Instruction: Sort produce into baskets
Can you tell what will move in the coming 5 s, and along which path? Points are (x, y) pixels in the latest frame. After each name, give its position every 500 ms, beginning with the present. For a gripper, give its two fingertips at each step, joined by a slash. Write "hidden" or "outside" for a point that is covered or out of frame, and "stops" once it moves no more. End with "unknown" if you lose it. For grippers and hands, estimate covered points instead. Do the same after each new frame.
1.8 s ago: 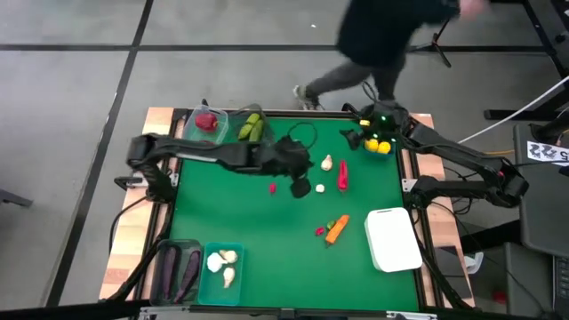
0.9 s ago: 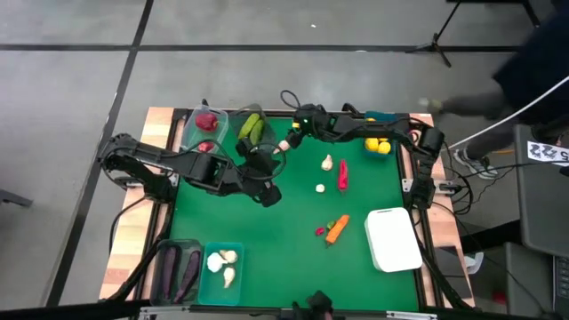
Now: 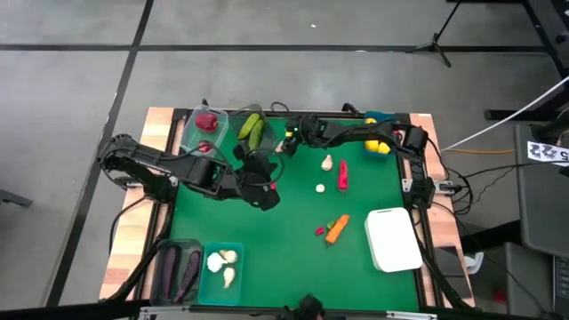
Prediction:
pinkish garlic bulb: (281, 148) hidden hidden hidden hidden hidden hidden hidden (264, 164) (264, 164) hidden
robot's left gripper: (277, 166)/(278, 166) (277, 175)/(277, 175) (266, 168)/(267, 170) (262, 156)/(271, 166) (262, 165)/(273, 170) (248, 169)/(259, 172) (249, 170)/(259, 173) (255, 172)/(265, 175) (269, 179)/(279, 185) (254, 167)/(264, 172) (266, 164)/(266, 164)
robot's right gripper: (285, 140)/(297, 128) (282, 177)/(289, 161) (288, 173)/(296, 155) (344, 148)/(357, 130) (382, 139)/(398, 125) (380, 143)/(396, 129) (380, 144)/(396, 129) (379, 142)/(395, 127) (332, 164)/(343, 149) (310, 166)/(321, 149) (329, 153)/(342, 137)

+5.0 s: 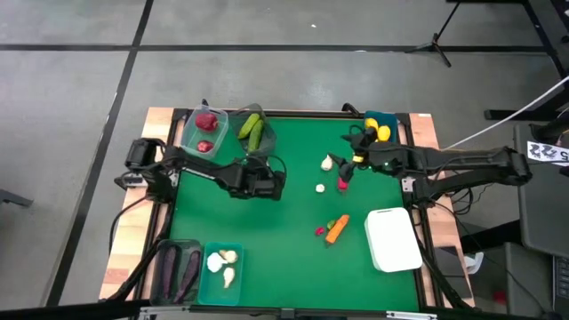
robot's left gripper: (266, 164)/(266, 164) (264, 164)/(264, 164) (263, 167)/(263, 167) (296, 200)/(296, 200) (266, 167)/(266, 167) (273, 186)/(273, 186) (249, 174)/(249, 174) (237, 175)/(237, 175) (274, 191)/(274, 191) (283, 199)/(285, 203) (273, 225)/(271, 231)
robot's right gripper: (329, 153)/(342, 137) (332, 156)/(344, 140) (332, 156)/(344, 140) (332, 158)/(344, 142) (332, 158)/(344, 142) (334, 160)/(345, 143) (333, 161)/(344, 144) stops

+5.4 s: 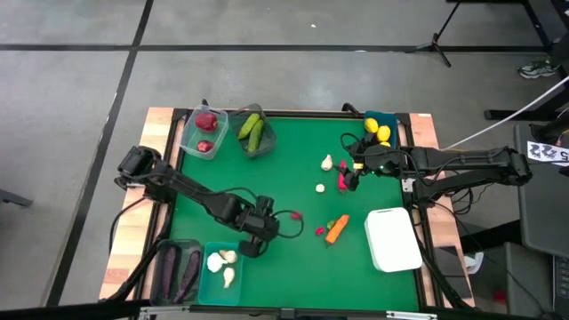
large white garlic bulb: (215, 262) (216, 262) (221, 259) (228, 255) (228, 255) hidden hidden hidden hidden hidden hidden
cream garlic bulb: (229, 256) (229, 256) (232, 252) (236, 245) (236, 245) hidden hidden hidden hidden hidden hidden
robot's left gripper: (273, 222)/(268, 237) (269, 228)/(262, 243) (273, 227)/(266, 241) (271, 226)/(267, 236) (279, 225)/(275, 235) (251, 237)/(250, 249) (229, 253)/(230, 265) (223, 262)/(224, 273) (223, 261)/(224, 273) (225, 259)/(227, 270) (226, 254)/(229, 271)

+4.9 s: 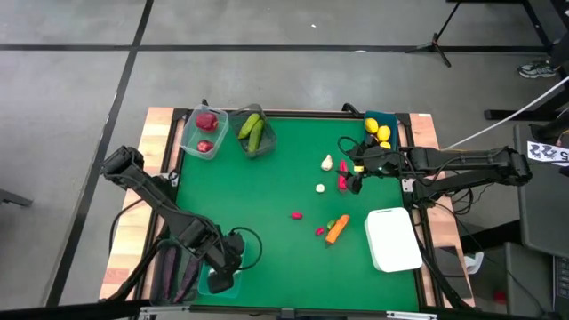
small red radish: (296, 215) (296, 215) (296, 215) (296, 215) (297, 215) (298, 215) (298, 215) (298, 212) (298, 207) (299, 197) (302, 189)
robot's left gripper: (222, 258)/(226, 275) (266, 196)/(270, 213) (290, 183)/(293, 199) (300, 190)/(302, 205) (301, 203)/(303, 217) (300, 206)/(302, 221) (300, 209)/(301, 222) (300, 209)/(300, 218) (299, 207)/(300, 212) (303, 192)/(304, 196) (302, 188)/(303, 192)
robot's right gripper: (337, 171)/(346, 153) (337, 171)/(346, 154) (338, 169)/(347, 151) (338, 165)/(349, 148) (338, 166)/(348, 149) (338, 167)/(348, 150) (341, 170)/(350, 152) (341, 170)/(350, 152) (341, 170)/(350, 153) (342, 169)/(352, 152) (350, 165)/(359, 148)

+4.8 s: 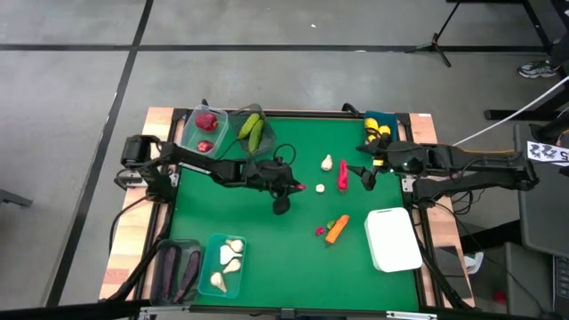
small red radish: (300, 187) (307, 193) (321, 190) (351, 204) (379, 216) (376, 220) (374, 224) stops
robot's left gripper: (302, 186)/(302, 190) (308, 194)/(308, 198) (322, 189)/(322, 194) (360, 202)/(360, 207) (382, 215)/(380, 220) (388, 222)/(386, 227) (388, 219)/(385, 230) (370, 189)/(367, 205) (333, 175)/(331, 184) (332, 171)/(332, 178) (334, 175)/(334, 182)
robot's right gripper: (348, 166)/(357, 149) (352, 164)/(361, 147) (359, 157)/(369, 141) (371, 152)/(379, 137) (371, 152)/(380, 138) (371, 153)/(380, 138) (371, 155)/(380, 140) (372, 159)/(380, 144) stops

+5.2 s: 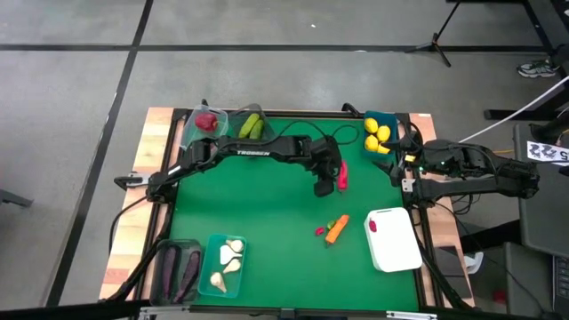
small round white garlic: hidden (320, 188) (320, 188) (320, 188) (320, 188) (320, 188) (320, 188) (320, 188) (320, 187) (318, 188) (306, 196)
robot's left gripper: (335, 173)/(336, 181) (341, 137)/(340, 147) (253, 111)/(254, 119) (258, 151)/(259, 156) (299, 169)/(299, 183) (321, 179)/(319, 195) (328, 182)/(327, 197) (325, 183)/(324, 198) (325, 185)/(325, 198) (325, 187)/(325, 193) (313, 196)/(312, 202)

